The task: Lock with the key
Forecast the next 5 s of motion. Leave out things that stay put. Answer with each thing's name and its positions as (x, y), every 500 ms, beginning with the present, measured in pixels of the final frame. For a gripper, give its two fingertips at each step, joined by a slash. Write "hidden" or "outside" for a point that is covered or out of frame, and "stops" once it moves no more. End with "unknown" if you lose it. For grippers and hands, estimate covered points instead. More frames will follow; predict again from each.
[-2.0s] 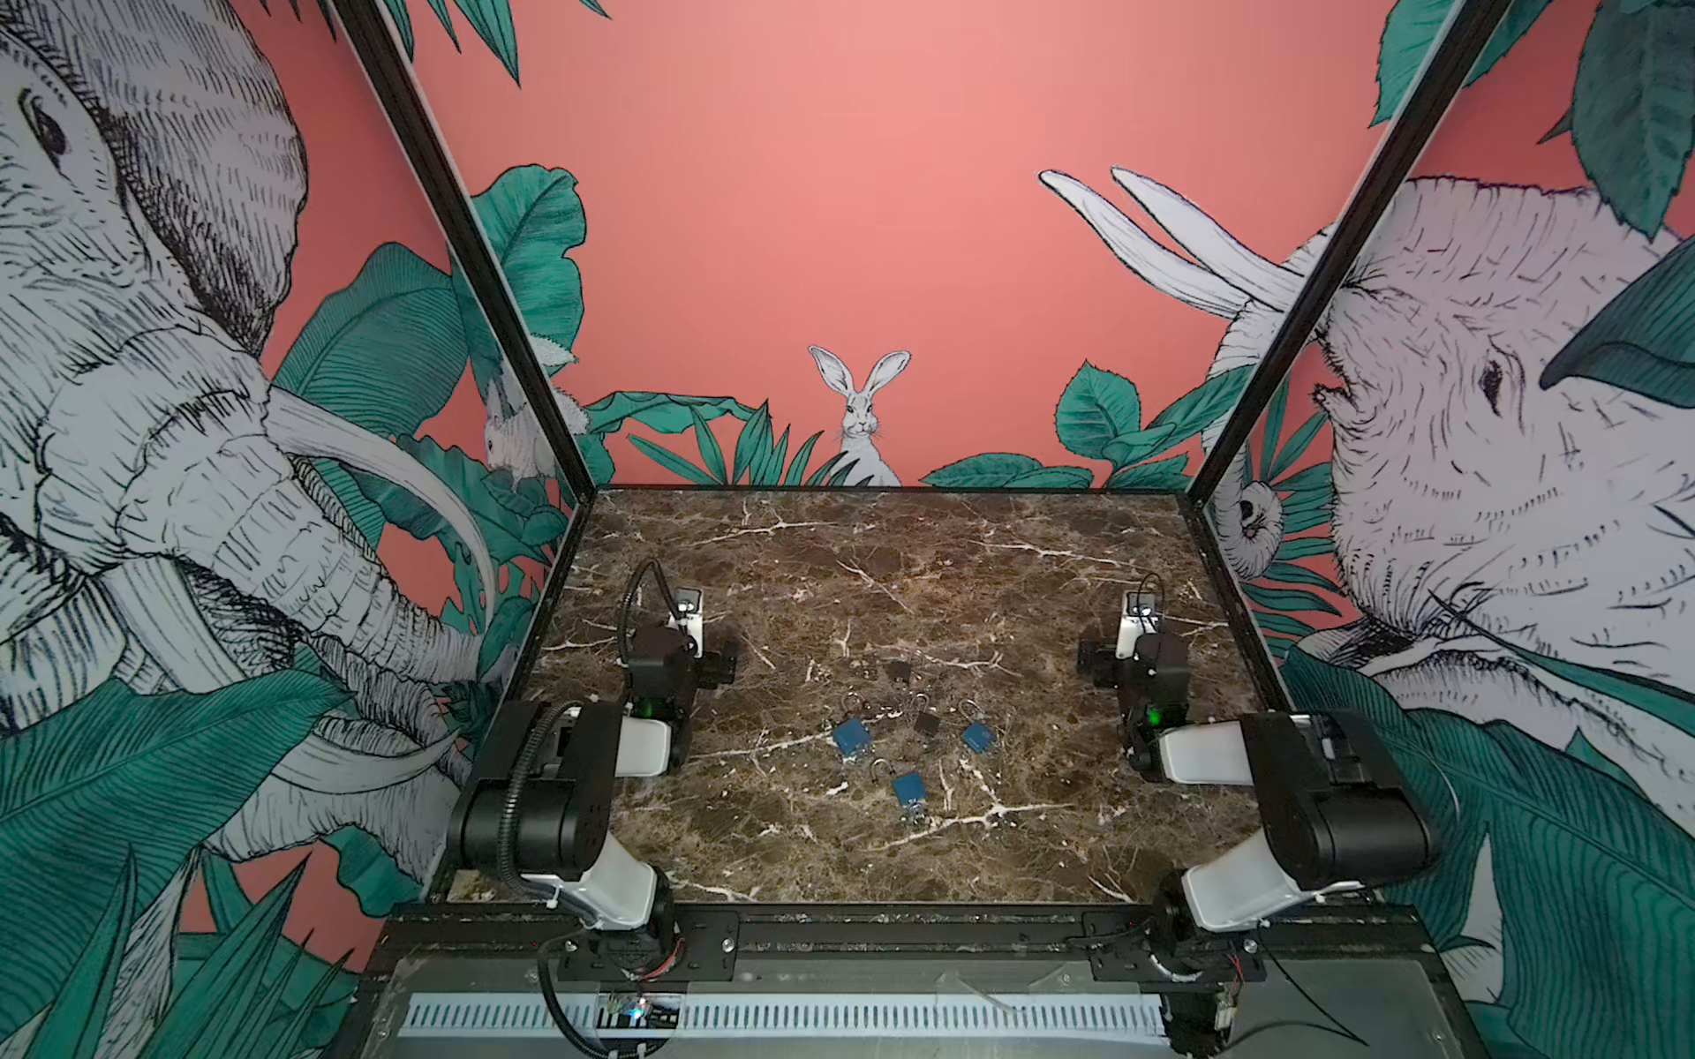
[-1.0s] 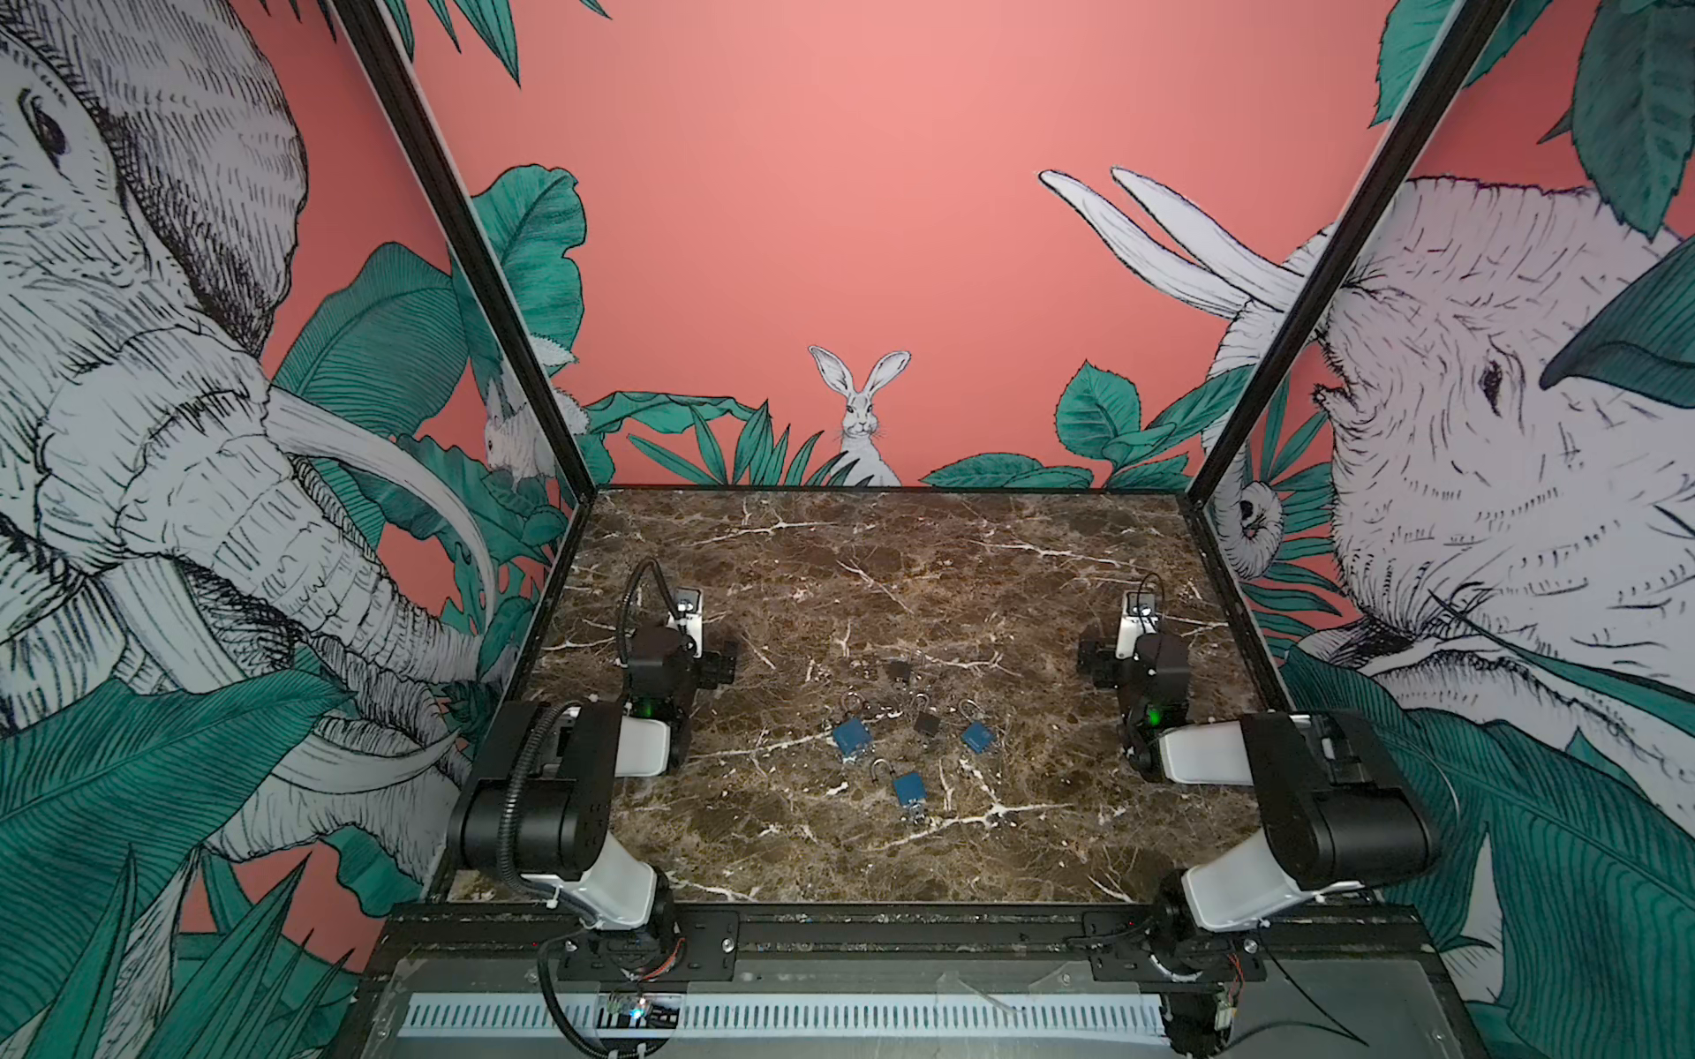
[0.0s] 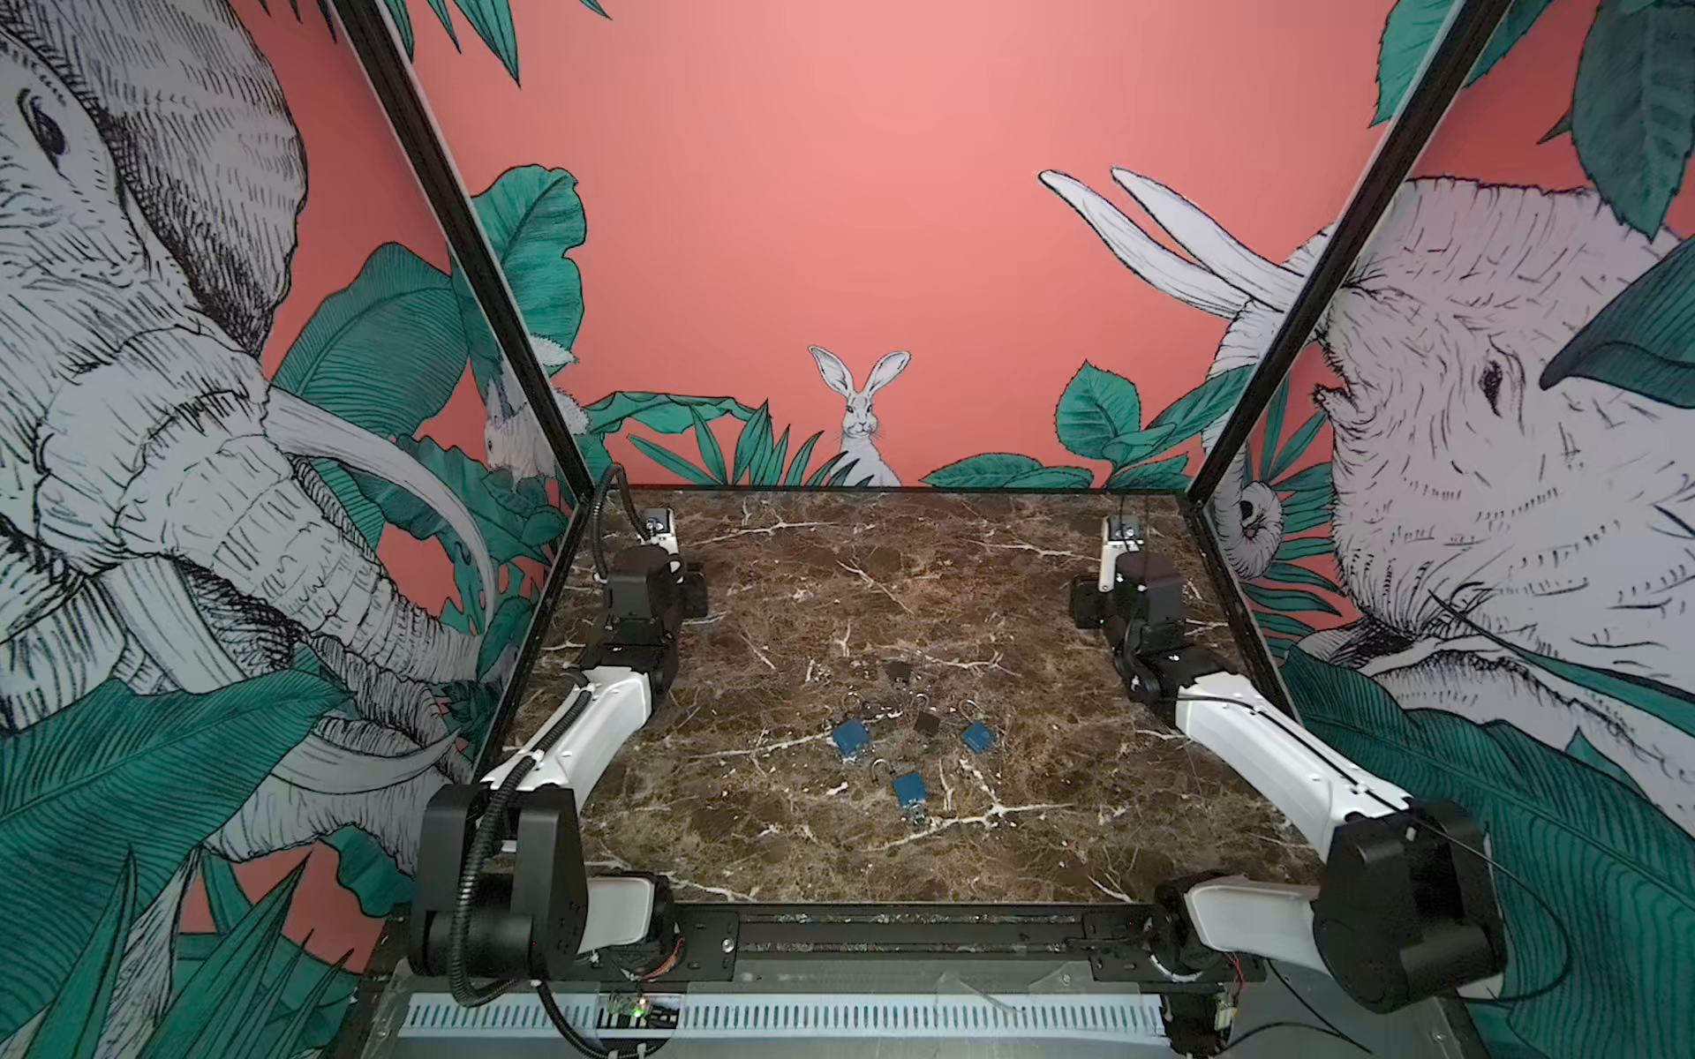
robot's left gripper: (658, 564)/(693, 562) (709, 592)/(741, 590) (713, 599)/(743, 596) (714, 604)/(744, 601) (715, 607)/(745, 603) (715, 607)/(745, 604) (723, 607)/(751, 605) (817, 625)/(839, 624) (903, 643)/(921, 641) (941, 641)/(957, 640) (949, 649)/(962, 647)
robot's right gripper: (1082, 567)/(1127, 568) (995, 677)/(1026, 666) (970, 725)/(997, 710) (965, 747)/(989, 733) (964, 742)/(984, 730) (965, 743)/(985, 731) (967, 739)/(983, 728) (950, 682)/(967, 671) stops

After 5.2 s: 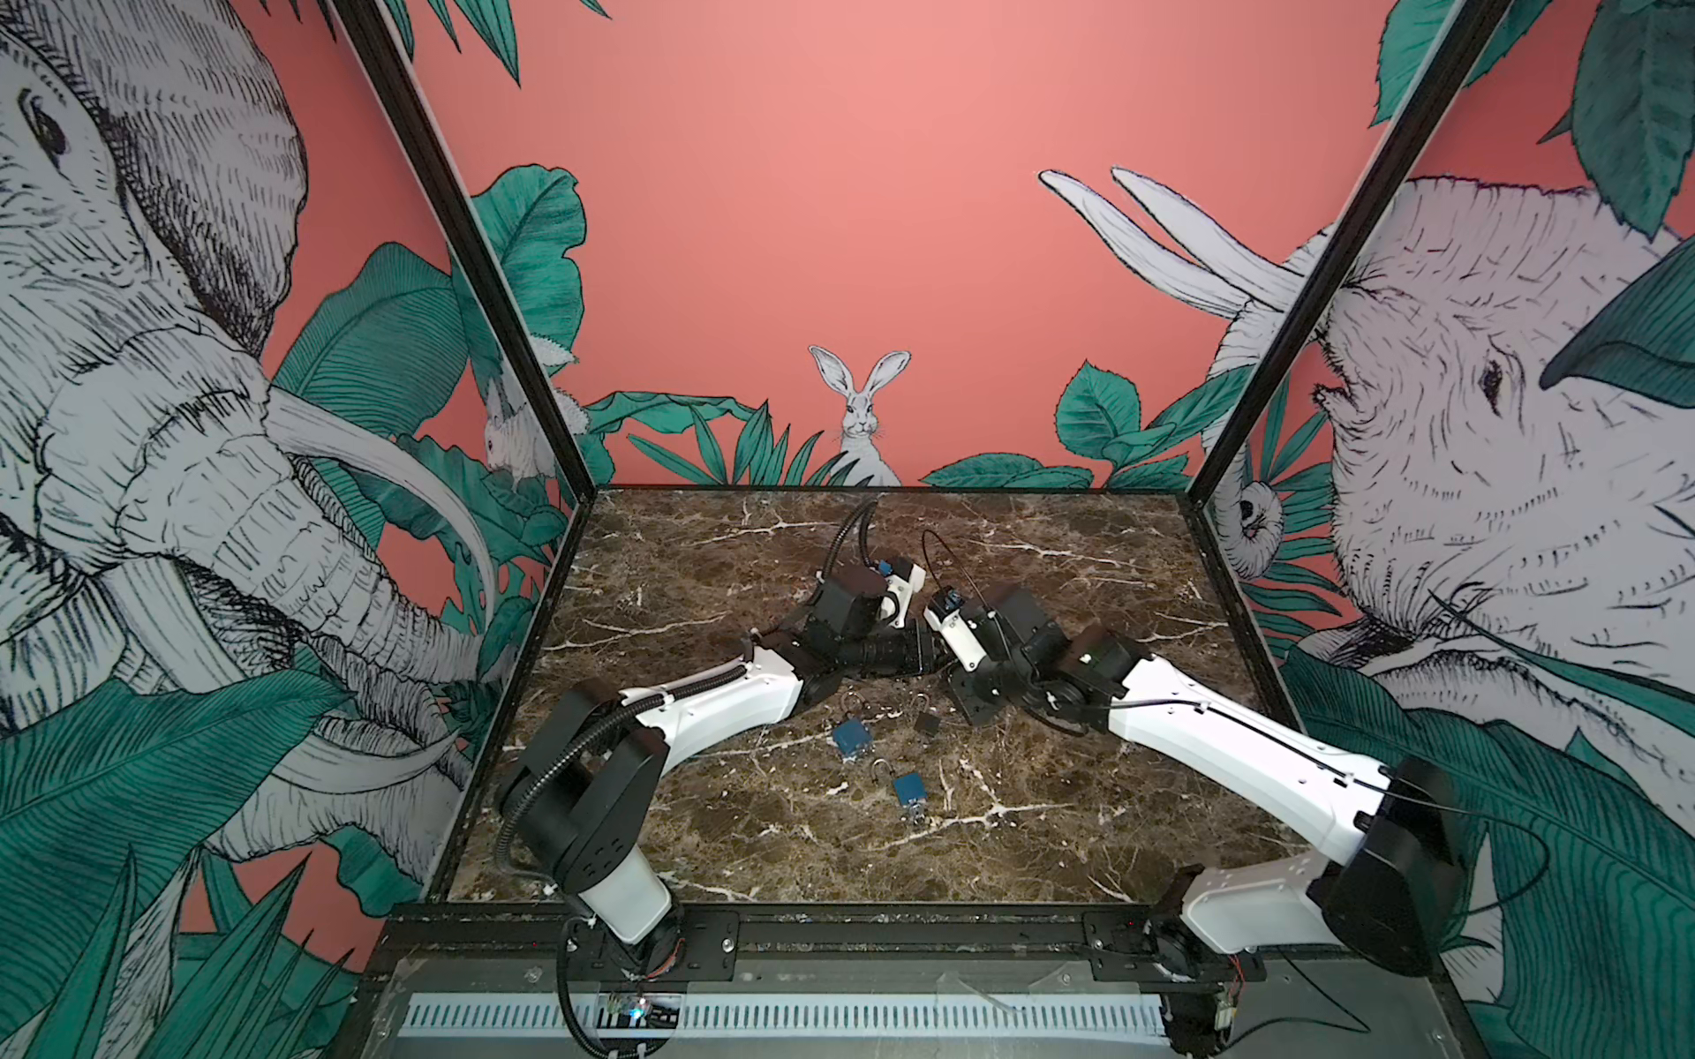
blue padlock: hidden hidden hidden (952, 649) (956, 638) (959, 626) (961, 619) (961, 618) (967, 619) (983, 637) (979, 680)
robot's left gripper: (951, 651)/(964, 648) (961, 645)/(963, 644) (956, 641)/(958, 640) (945, 619)/(947, 618) (948, 601)/(950, 600) (958, 597)/(959, 595) (961, 596)/(963, 594) (962, 593)/(964, 591) (963, 590)/(964, 589) (913, 588)/(933, 575) (911, 613)/(934, 619)
robot's right gripper: (942, 685)/(959, 674) (942, 683)/(960, 672) (941, 688)/(972, 670) (983, 658)/(1013, 651) (974, 648)/(995, 643) (962, 634)/(980, 628) (959, 633)/(970, 629) (958, 626)/(969, 622) (958, 626)/(963, 623) (982, 645)/(987, 643) (973, 697)/(977, 695)

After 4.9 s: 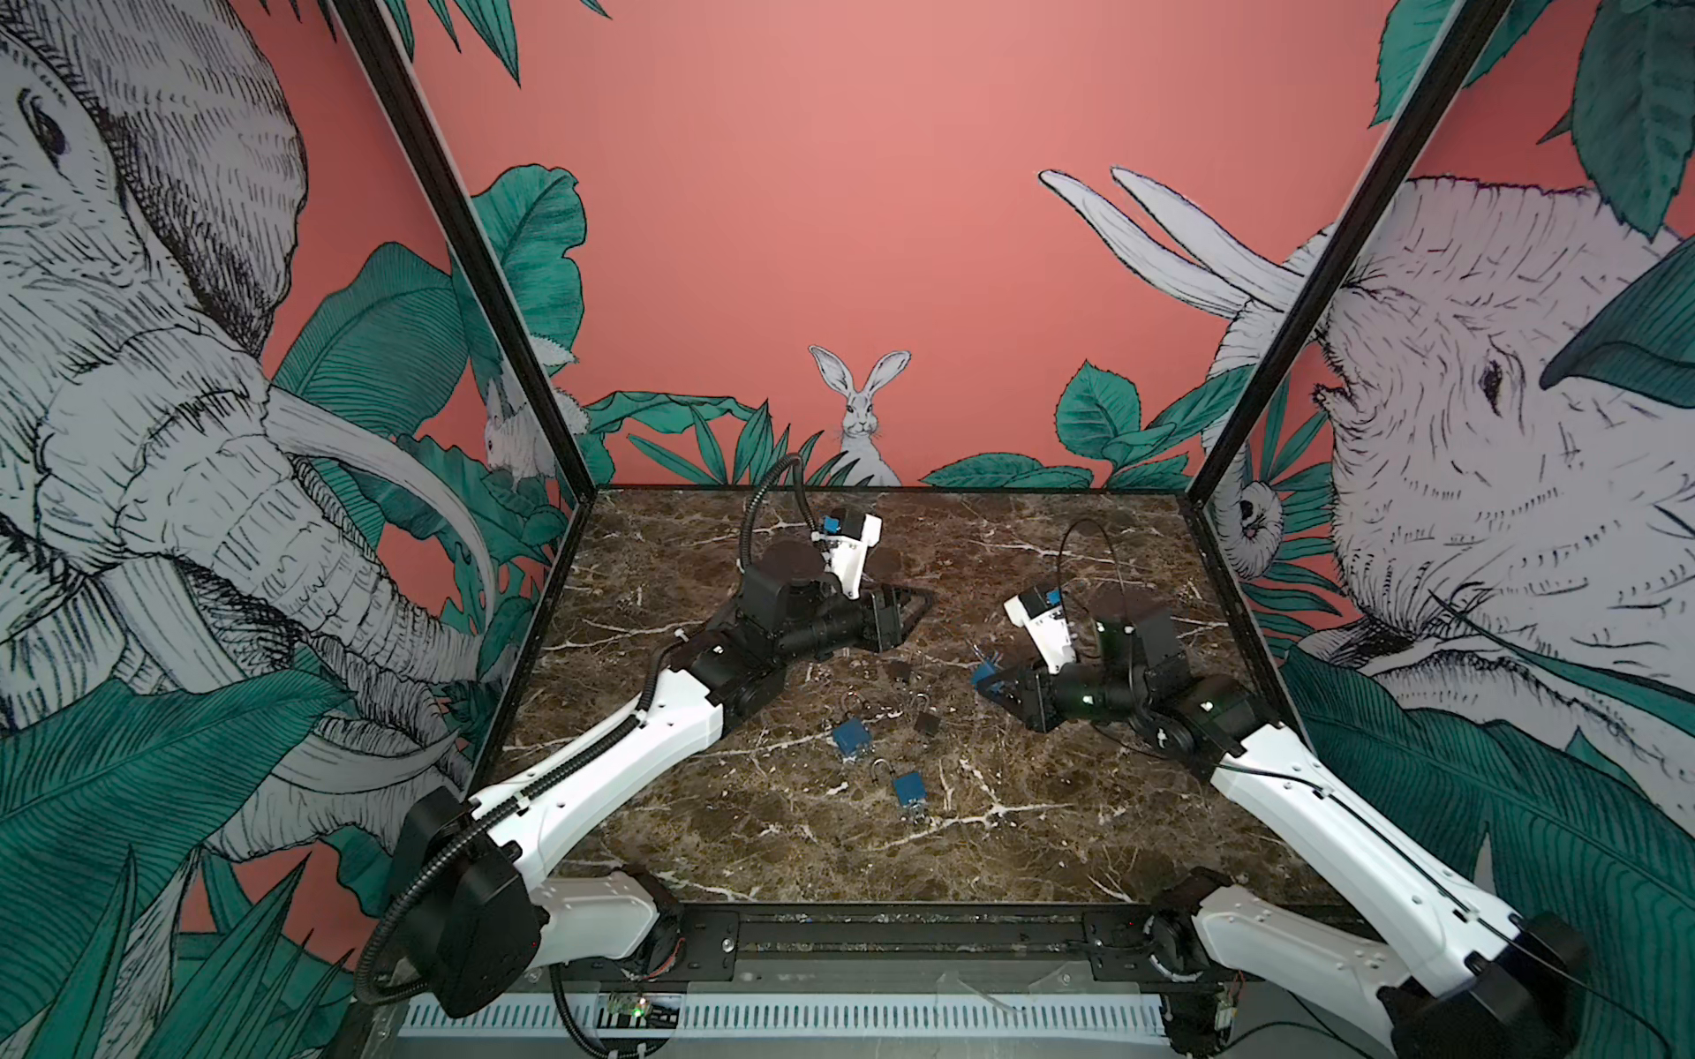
blue padlock: (985, 672) (960, 702) (949, 701) (940, 698) (940, 691) (941, 690) (943, 685) stops
robot's left gripper: (910, 593)/(933, 596) (926, 631)/(946, 641) (937, 647)/(949, 654) (928, 653)/(938, 659) stops
robot's right gripper: (980, 686)/(984, 684) (958, 717)/(962, 716) (952, 722)/(955, 721) (940, 714)/(942, 712) (942, 704)/(944, 703) (942, 704)/(944, 703) stops

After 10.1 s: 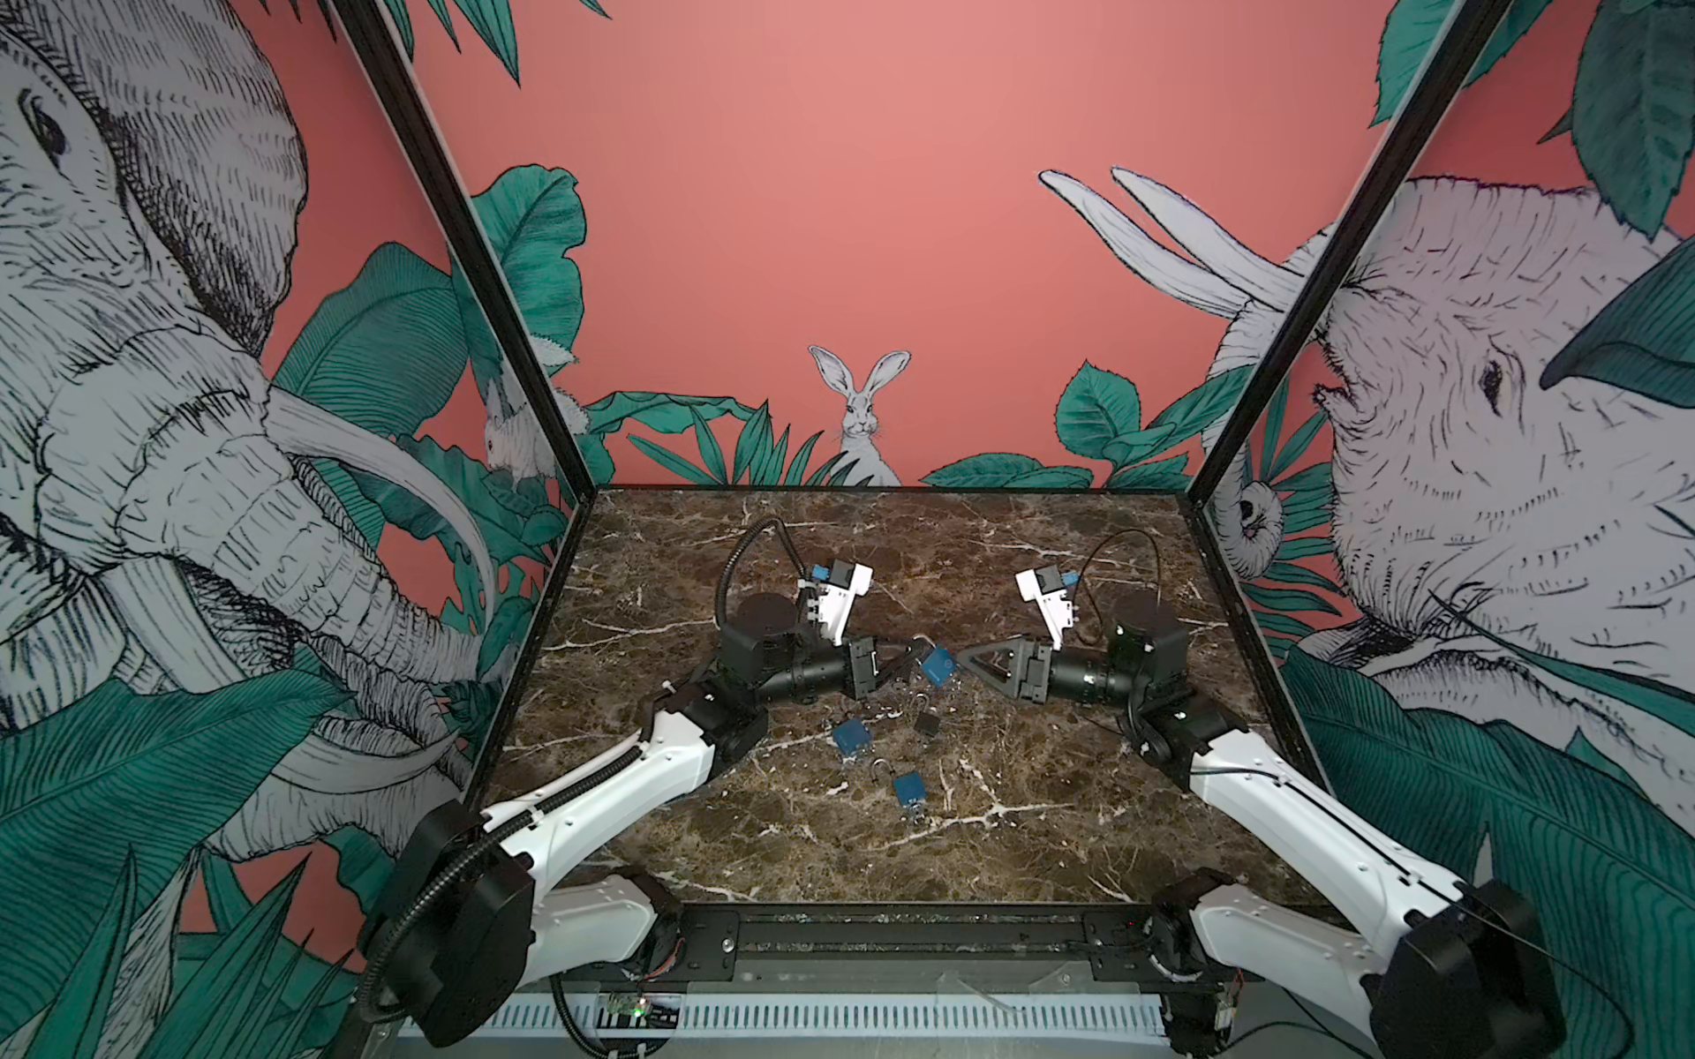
blue padlock: (935, 662) (937, 653) (939, 644) (939, 640) (927, 627) (902, 605) (944, 635) (988, 665) (1019, 686) stops
small silver key: (956, 683) (958, 674) (961, 665) (960, 661) (954, 659) (955, 661) (1033, 632) (1059, 641) (1067, 657) hidden hidden
robot's left gripper: (918, 646)/(920, 647) (916, 635)/(918, 635) (919, 626)/(920, 626) (917, 621)/(918, 621) (913, 617)/(914, 616) (872, 583)/(873, 583) (924, 610)/(926, 610) (994, 643)/(995, 643) (1011, 666)/(1013, 666) (1008, 669)/(1013, 668) (986, 669)/(998, 667)
robot's right gripper: (959, 658)/(965, 656) (959, 654)/(962, 652) (958, 656)/(959, 655) (956, 660)/(957, 660) (956, 662)/(956, 662) (958, 679)/(958, 679) (1037, 635)/(1037, 635) (1069, 656)/(1069, 656) (1069, 667)/(1069, 667) (1064, 681)/(1065, 681) (1068, 686)/(1068, 686)

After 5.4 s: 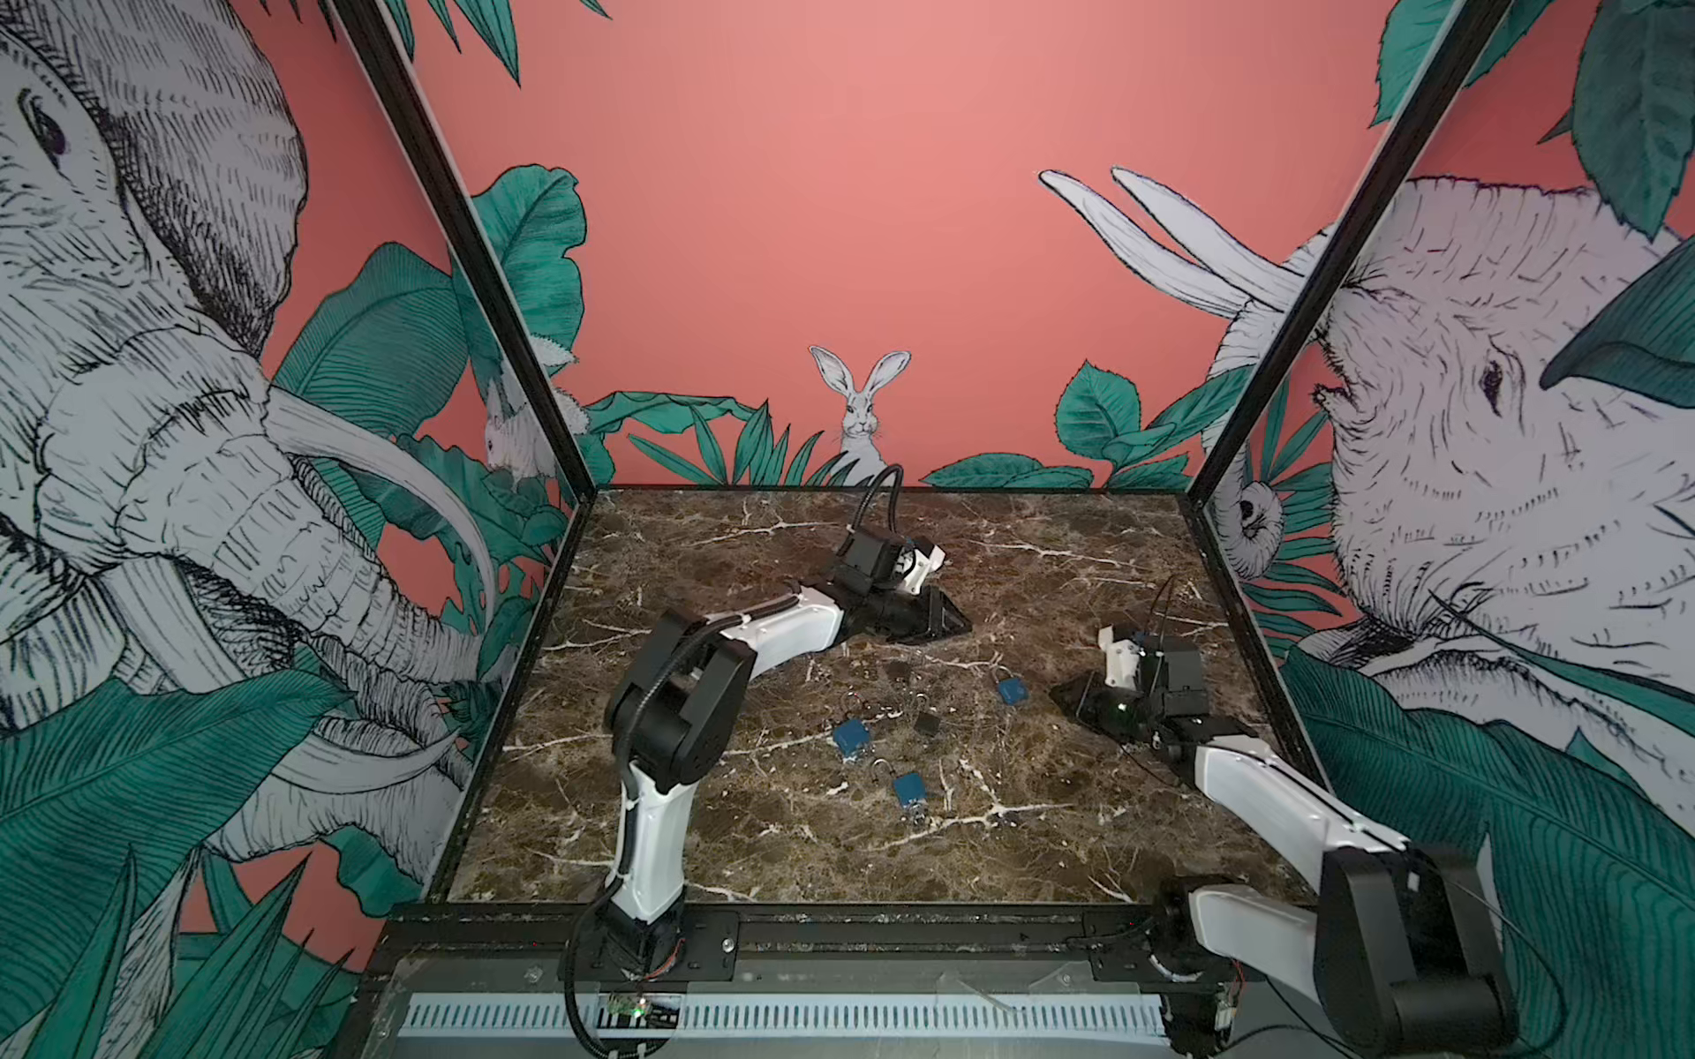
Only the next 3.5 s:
robot's left gripper: (961, 632)/(972, 629) (941, 627)/(952, 626) (933, 636)/(944, 634) (932, 637)/(944, 635) (912, 636)/(924, 633) (835, 651)/(846, 646) (799, 643)/(810, 637) (793, 650)/(805, 645)
robot's right gripper: (1052, 692)/(1052, 692) (1031, 676)/(1031, 676) (1028, 677)/(1028, 677) (1025, 679)/(1030, 683) (1038, 666)/(1045, 669) (990, 728)/(1005, 727) (913, 764)/(938, 755) (896, 781)/(925, 771)

